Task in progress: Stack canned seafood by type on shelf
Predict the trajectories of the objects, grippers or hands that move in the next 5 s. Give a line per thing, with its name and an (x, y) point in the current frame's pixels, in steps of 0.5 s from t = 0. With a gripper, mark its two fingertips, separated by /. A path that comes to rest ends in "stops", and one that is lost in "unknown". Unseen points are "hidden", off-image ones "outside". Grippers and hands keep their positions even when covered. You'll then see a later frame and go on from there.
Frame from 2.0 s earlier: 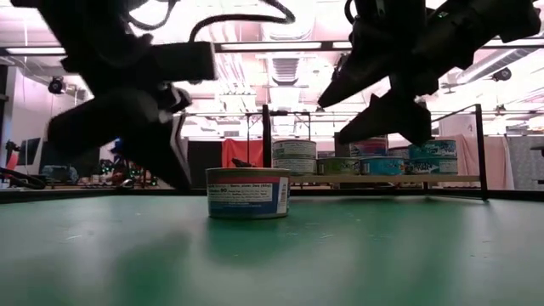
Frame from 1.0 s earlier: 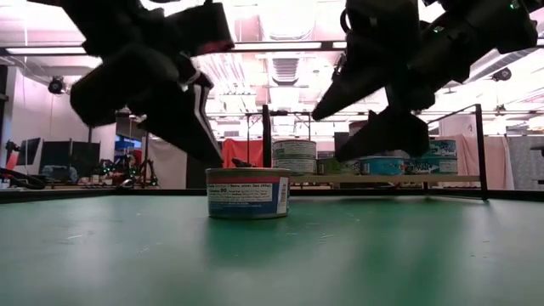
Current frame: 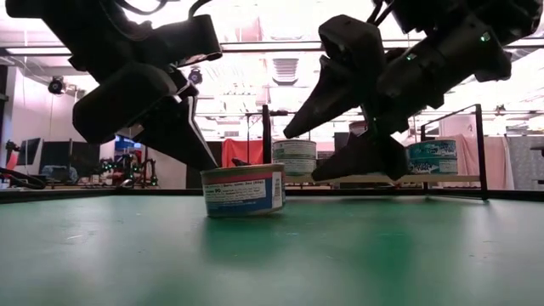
blue and pink seafood can: (243, 190) (241, 189) (241, 188) (240, 187) (234, 184) (206, 173) (191, 173) (195, 173) (214, 166) (274, 133) (301, 113)
robot's left gripper: (208, 177)/(208, 177) (207, 175)/(207, 175) (205, 177)/(205, 177) (204, 177)/(204, 177) (204, 177)/(204, 177) (197, 185)/(197, 185) (198, 186)/(198, 186) (198, 186)/(198, 186) (195, 163)/(195, 163) (202, 68)/(202, 68) (220, 73)/(220, 73)
robot's right gripper: (288, 138)/(313, 175) (279, 141)/(306, 181) (277, 138)/(304, 179) (277, 138)/(304, 178) (244, 161)/(275, 201) (220, 155)/(251, 196) (218, 158)/(238, 165) (205, 161)/(223, 165) (221, 163)/(233, 166) (283, 108)/(290, 124) (313, 95)/(312, 121)

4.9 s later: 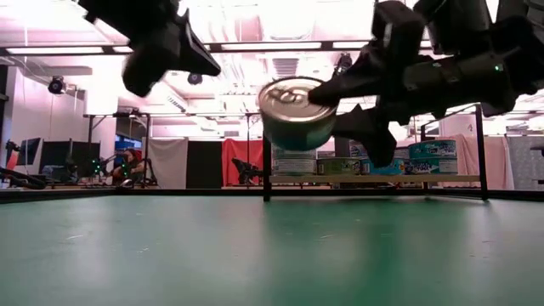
blue and pink seafood can: (298, 114) (314, 110) (330, 106) (345, 103) (331, 81) (320, 61) (320, 54) (310, 46) (302, 9) hidden hidden
robot's left gripper: (218, 69)/(218, 69) (246, 55)/(248, 55) (272, 44)/(282, 25) (288, 61)/(307, 25) (287, 63)/(303, 28) (294, 83)/(306, 58) (300, 70)/(309, 54) (291, 65)/(304, 46) (287, 23)/outside outside outside
robot's right gripper: (309, 100)/(311, 124) (326, 100)/(323, 127) (342, 94)/(333, 120) (356, 90)/(345, 116) (350, 83)/(342, 101) (333, 43)/(324, 63) (339, 43)/(322, 82) (356, 5)/(342, 44) outside/(355, 18) outside outside

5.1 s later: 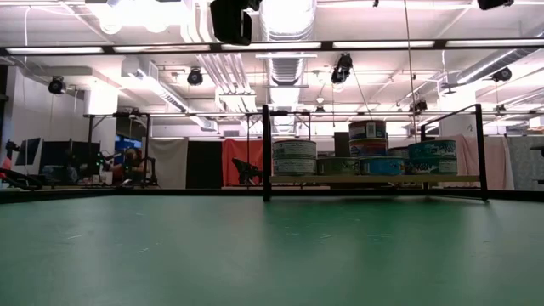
blue and pink seafood can: hidden hidden hidden hidden hidden (330, 20) (352, 56) (358, 76) (361, 87) stops
robot's left gripper: outside outside outside outside (281, 24)/outside (219, 49)/(229, 55) (196, 40)/(205, 59) (190, 56)/(197, 76) (192, 80)/(196, 96) (246, 35)/(240, 32) (233, 31)/(230, 29)
robot's right gripper: outside outside outside outside outside (326, 21)/(326, 19) (359, 64)/(360, 54) (349, 74)/(351, 65) (359, 83)/(362, 79) stops

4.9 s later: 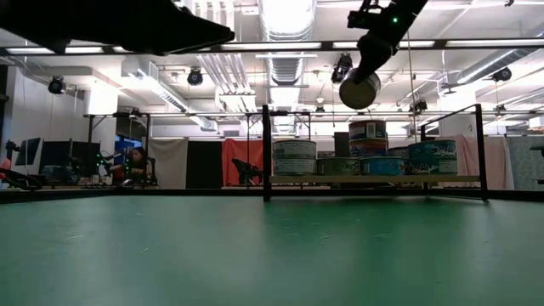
blue and pink seafood can: (360, 88) (356, 87) (339, 74) (330, 65) (353, 70) (371, 86) (368, 93) (366, 97) (364, 98) stops
robot's left gripper: (234, 35)/(229, 33) (234, 22)/(233, 24) (212, 22)/(210, 21) (213, 43)/(215, 45) (212, 47)/(216, 49) stops
robot's right gripper: (356, 82)/(359, 79) (352, 79)/(355, 76) (338, 65)/(343, 62) (323, 72)/(323, 66) (351, 69)/(351, 58) (368, 87)/(368, 76) (364, 98)/(363, 87) (366, 102)/(365, 90) (368, 104)/(368, 93) (358, 100)/(358, 89) (359, 103)/(359, 91)

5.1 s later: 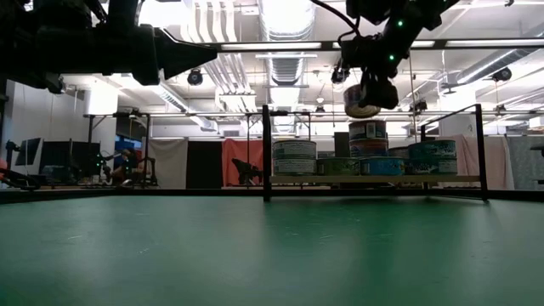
blue and pink seafood can: (363, 101) (366, 103) (366, 104) (366, 104) (368, 105) (369, 106) (369, 107) (369, 108) (369, 108) (368, 110) (366, 112)
robot's right gripper: (361, 104)/(360, 92) (363, 105)/(363, 94) (363, 106)/(363, 95) (364, 107)/(363, 96) (366, 109)/(365, 98) (366, 110)/(366, 99) (367, 112)/(366, 101) (367, 113)/(366, 101) stops

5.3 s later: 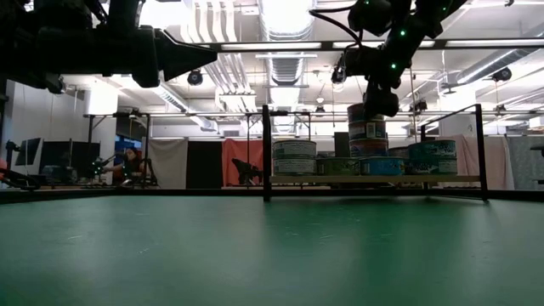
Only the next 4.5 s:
robot's left gripper: (213, 52)/(216, 56) (213, 52)/(216, 55) (213, 52)/(216, 55) (213, 52)/(216, 55) (213, 52)/(216, 55) (213, 51)/(216, 55) (213, 53)/(216, 53) (214, 66)/(217, 60) (220, 42)/(214, 24) (235, 15)/outside
robot's right gripper: (364, 117)/(366, 102) (364, 117)/(367, 100) (362, 112)/(366, 97) (362, 111)/(366, 95) (358, 91)/(366, 77) (331, 73)/(340, 68) (280, 39)/(286, 41) (256, 14)/(259, 22) outside outside

